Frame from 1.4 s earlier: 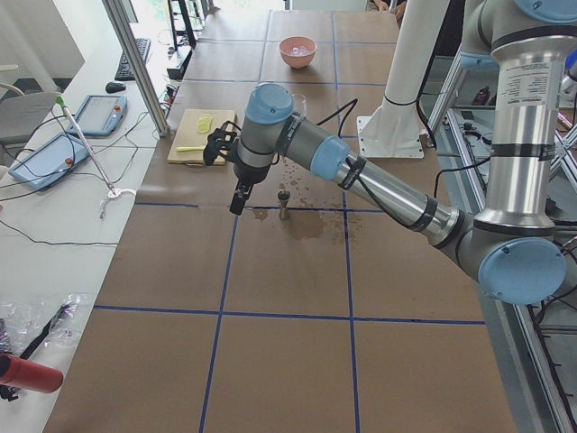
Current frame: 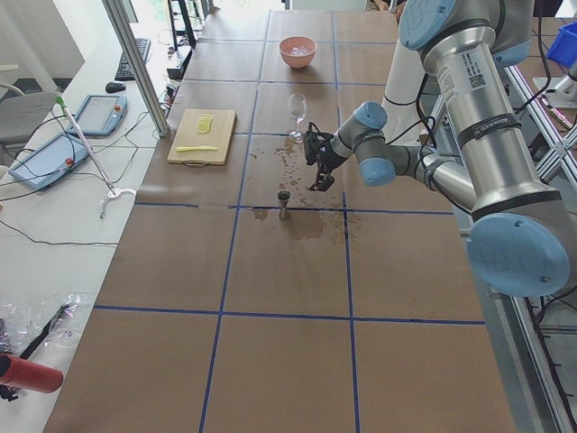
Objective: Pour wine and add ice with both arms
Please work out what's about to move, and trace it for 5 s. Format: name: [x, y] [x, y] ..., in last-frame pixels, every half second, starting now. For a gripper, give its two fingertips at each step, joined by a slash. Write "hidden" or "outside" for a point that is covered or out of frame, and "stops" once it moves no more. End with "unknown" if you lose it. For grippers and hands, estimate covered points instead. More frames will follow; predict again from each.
steel jigger: [284, 205] [284, 205] [284, 205] [284, 205] [284, 205] [284, 205] [284, 205] [284, 205] [284, 205] [284, 203] [283, 186]
robot's left gripper: [312, 190]/[309, 167] [320, 199]/[315, 178] [309, 208]/[305, 187] [300, 213]/[297, 193] [293, 212]/[291, 194] [286, 212]/[283, 195] [283, 212]/[281, 196] [280, 213]/[278, 198] [278, 213]/[276, 201] [276, 212]/[275, 205] [274, 201]/[274, 196]

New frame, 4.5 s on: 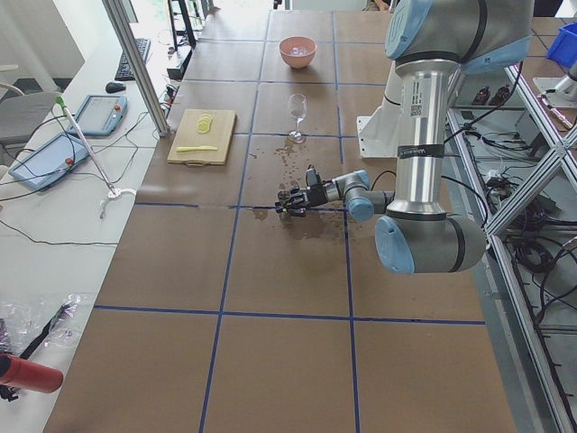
steel jigger: [284, 205] [283, 188] [281, 170] [280, 153] [279, 132] [278, 111] [284, 105] [290, 105] [294, 106] [295, 103] [295, 100]
robot's left gripper: [276, 212]/[275, 204] [274, 203]/[274, 198] [273, 183]/[272, 178] [272, 158]/[272, 154] [267, 126]/[268, 122] [268, 111]/[269, 108] [275, 111]/[276, 108] [282, 107]/[283, 105] [286, 110]/[288, 108] [286, 106]/[288, 105] [286, 101]/[287, 101]

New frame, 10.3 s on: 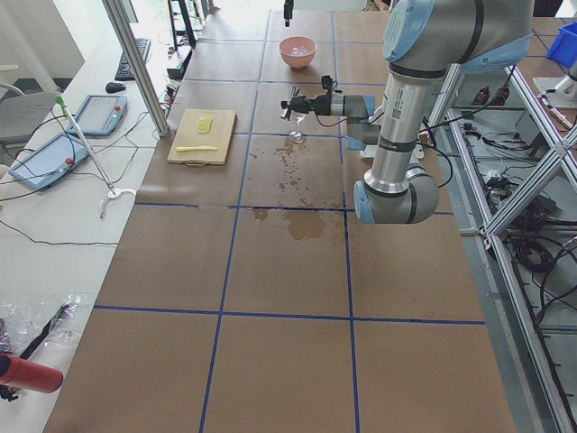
steel jigger: [290, 104] [288, 100] [286, 95] [283, 91] [276, 99] [268, 108] [261, 116] [261, 118] [264, 128] [268, 146] [273, 163]
robot's left gripper: [281, 105]/[282, 107] [281, 101]/[282, 101] [279, 97]/[280, 96] [274, 93]/[276, 92] [265, 99]/[267, 97] [251, 114]/[254, 113] [250, 117]/[253, 116] [251, 120]/[253, 118] [251, 121]/[253, 120] [253, 143]/[255, 141] [262, 166]/[264, 162]
robot's right gripper: [288, 29]/[291, 22] [287, 33]/[290, 25] [291, 40]/[293, 32] [294, 45]/[295, 37] [296, 49]/[297, 40] [297, 52]/[299, 43] [297, 55]/[299, 47] [297, 56]/[298, 49] [297, 54]/[298, 52] [297, 48]/[297, 46] [296, 44]/[297, 42]

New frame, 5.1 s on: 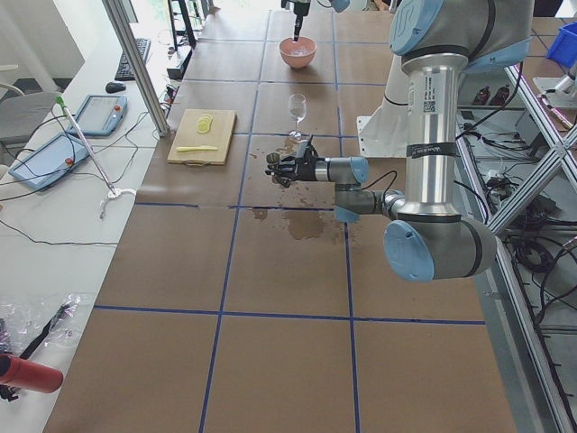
steel jigger: [274, 169] [281, 182] [288, 196] [292, 204] stops
clear ice cube: [295, 41] [294, 34] [294, 28] [293, 24] [292, 23] [291, 23] [289, 23] [286, 25] [283, 27] [283, 35] [282, 43]
robot's left gripper: [266, 172]/[268, 168] [280, 189]/[281, 184] [282, 203]/[283, 199] [284, 208]/[285, 204] [285, 209]/[286, 204] [286, 209]/[287, 202] [286, 209]/[288, 201] [288, 215]/[293, 198] [292, 218]/[298, 200] [296, 220]/[303, 201] [305, 220]/[313, 201]
robot's right gripper: [296, 44]/[297, 42] [296, 41]/[297, 40] [296, 32]/[296, 31] [293, 27]/[294, 26] [293, 26]/[293, 26] [293, 26]/[293, 26] [288, 25]/[288, 24] [285, 26]/[285, 26] [282, 29]/[283, 30] [282, 37]/[282, 38] [281, 42]/[282, 42]

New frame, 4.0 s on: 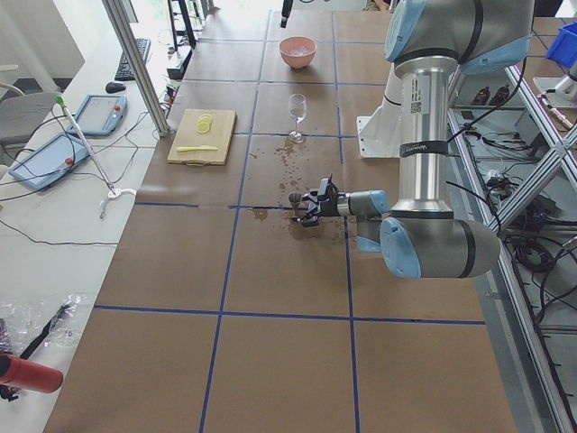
clear ice cube: [283, 27] [283, 35] [282, 43] [283, 57] [286, 72] [293, 84] [298, 90] [298, 89] hidden hidden hidden
robot's left gripper: [292, 218]/[298, 200] [297, 220]/[304, 201] [306, 220]/[314, 201] [318, 216]/[327, 196] [332, 208]/[343, 187] [336, 203]/[347, 179] [340, 200]/[351, 176] [343, 198]/[354, 174] [340, 188]/[350, 164] [326, 178]/[335, 154] [288, 161]/[298, 138]
robot's right gripper: [282, 30]/[283, 30] [282, 38]/[282, 38] [281, 43]/[282, 43] [282, 62]/[282, 63] [284, 76]/[285, 76] [293, 88]/[293, 88] [296, 93]/[296, 93] [295, 92]/[296, 92] [296, 88]/[297, 88] [296, 86]/[297, 86] [287, 77]/[290, 77]

